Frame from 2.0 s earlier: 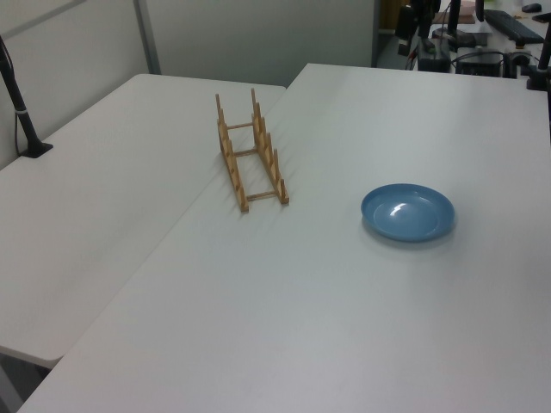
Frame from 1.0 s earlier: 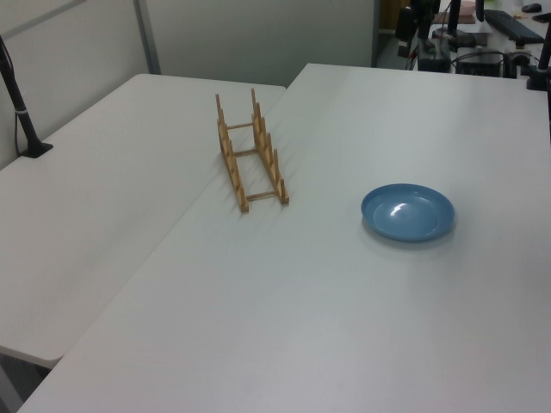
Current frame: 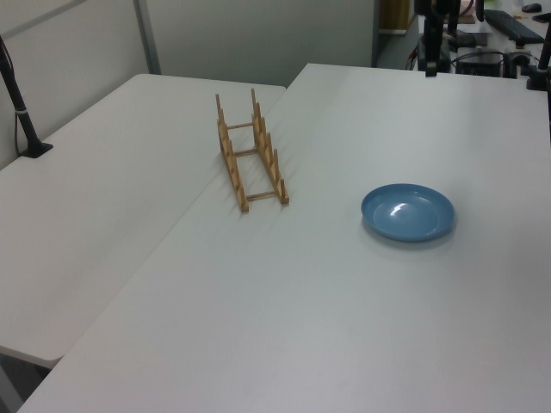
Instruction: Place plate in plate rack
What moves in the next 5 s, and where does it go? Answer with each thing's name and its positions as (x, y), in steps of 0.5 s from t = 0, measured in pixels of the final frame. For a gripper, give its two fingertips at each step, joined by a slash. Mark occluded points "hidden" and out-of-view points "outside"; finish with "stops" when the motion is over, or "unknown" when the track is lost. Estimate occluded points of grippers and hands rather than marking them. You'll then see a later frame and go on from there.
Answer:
blue plate: (408, 213) (408, 213) (408, 213) (408, 213) (402, 214) (388, 216) (376, 214) (375, 213) stops
gripper: (432, 58)/(431, 77) (422, 105)/(427, 121) (411, 162)/(413, 181) (408, 185)/(405, 204) (407, 194)/(404, 201) (395, 188)/(394, 191) (365, 140)/(365, 140) (372, 152)/(370, 155) (387, 171)/(380, 185) (388, 184)/(383, 195) (383, 194)/(382, 195)

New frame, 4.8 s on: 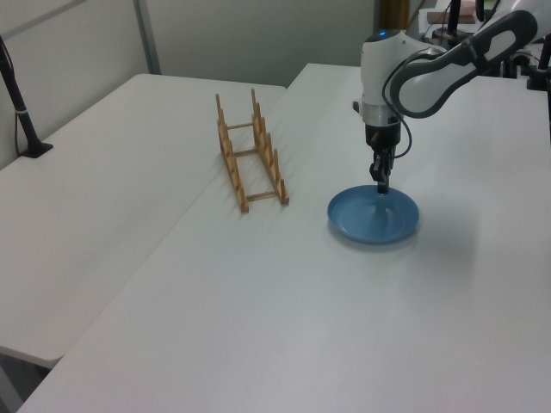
blue plate: (373, 214) (368, 215) (358, 198) (336, 160) (310, 132) (280, 124) (258, 124) (252, 134) (254, 147) (256, 157) (259, 157)
gripper: (384, 192)/(383, 193) (381, 194)/(381, 195) (372, 168)/(372, 169) (357, 139)/(357, 140) (332, 94)/(331, 95) (306, 93)/(305, 95) (284, 87)/(282, 89) (279, 101)/(278, 103) (278, 114)/(277, 116) (280, 120)/(277, 125) (289, 106)/(271, 133)

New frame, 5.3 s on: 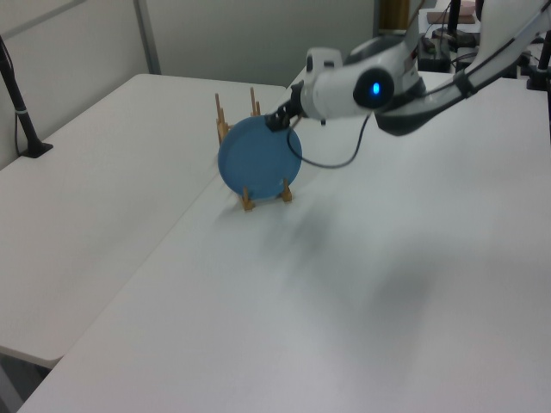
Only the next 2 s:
gripper: (292, 91)/(267, 118) (319, 73)/(286, 88) (393, 59)/(355, 68) (430, 61)/(398, 74) (420, 48)/(407, 63)

